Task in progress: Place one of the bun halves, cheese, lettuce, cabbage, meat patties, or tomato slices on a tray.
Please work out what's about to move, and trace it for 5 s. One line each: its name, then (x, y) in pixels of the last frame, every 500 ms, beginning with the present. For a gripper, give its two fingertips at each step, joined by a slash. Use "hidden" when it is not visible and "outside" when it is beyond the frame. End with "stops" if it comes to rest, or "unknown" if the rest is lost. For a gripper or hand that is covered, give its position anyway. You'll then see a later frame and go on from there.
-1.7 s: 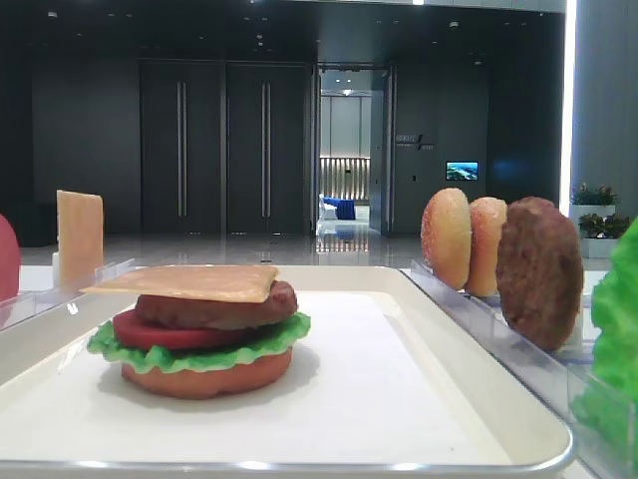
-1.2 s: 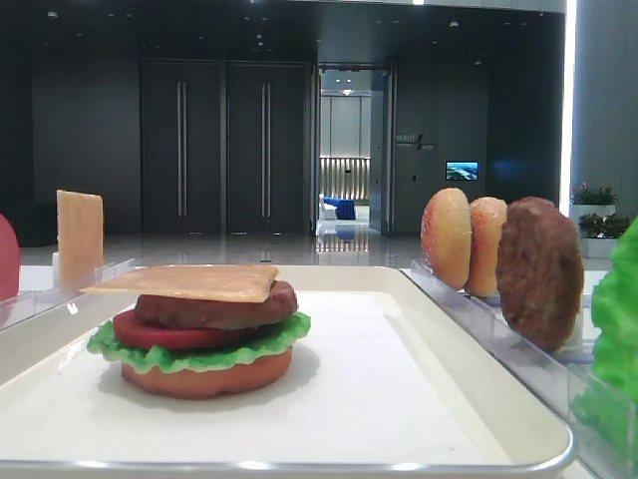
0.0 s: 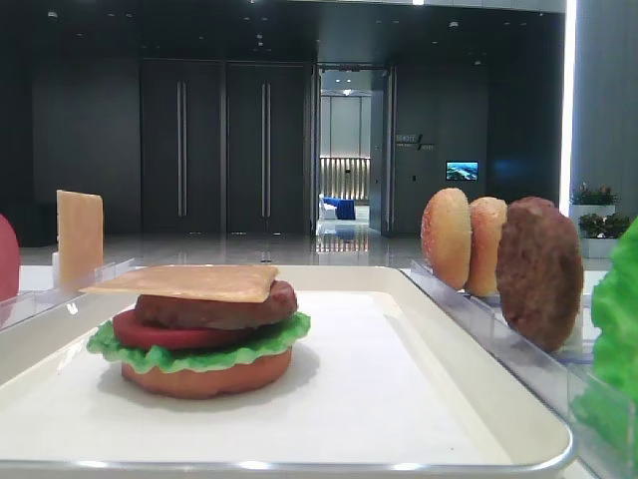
sesame top bun half: (446, 237) (446, 237) (446, 237) (446, 237) (446, 237) (446, 237) (444, 237) (442, 237) (437, 217) (420, 161) (371, 149)
robot's right gripper: outside outside outside (477, 98)/(534, 103) (408, 95)/(464, 103) (397, 179)/(449, 182) (404, 206)/(454, 205) (415, 212)/(445, 211) (422, 202)/(440, 201) (417, 119)/(436, 122) (349, 106)/(375, 112)

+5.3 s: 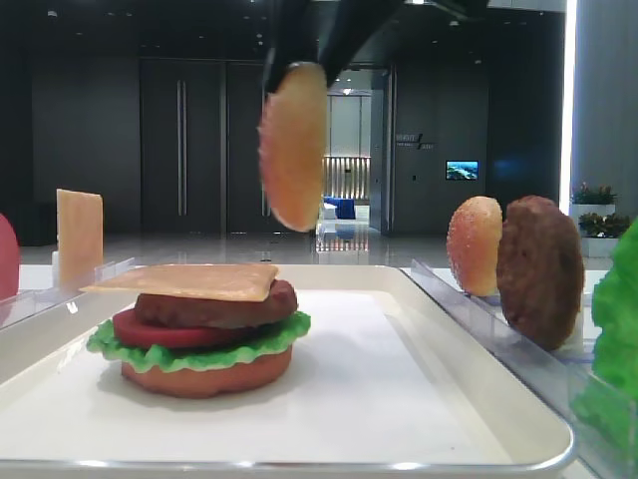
sesame top bun half: (293, 147) (197, 104) (155, 137) (155, 223) (149, 241) (174, 219) (201, 237) (206, 244) (208, 250) (211, 257) (211, 257)
orange cheese slice: (186, 281) (186, 281) (186, 280) (183, 274) (172, 263) (190, 278) (192, 281) stops
robot's right gripper: (263, 88)/(291, 100) (146, 0)/(166, 32) (192, 76)/(211, 103) (172, 174)/(193, 199) (170, 179)/(191, 203) (199, 159)/(218, 185) (211, 154)/(266, 223) (284, 124)/(338, 174) (454, 64)/(513, 76) outside outside

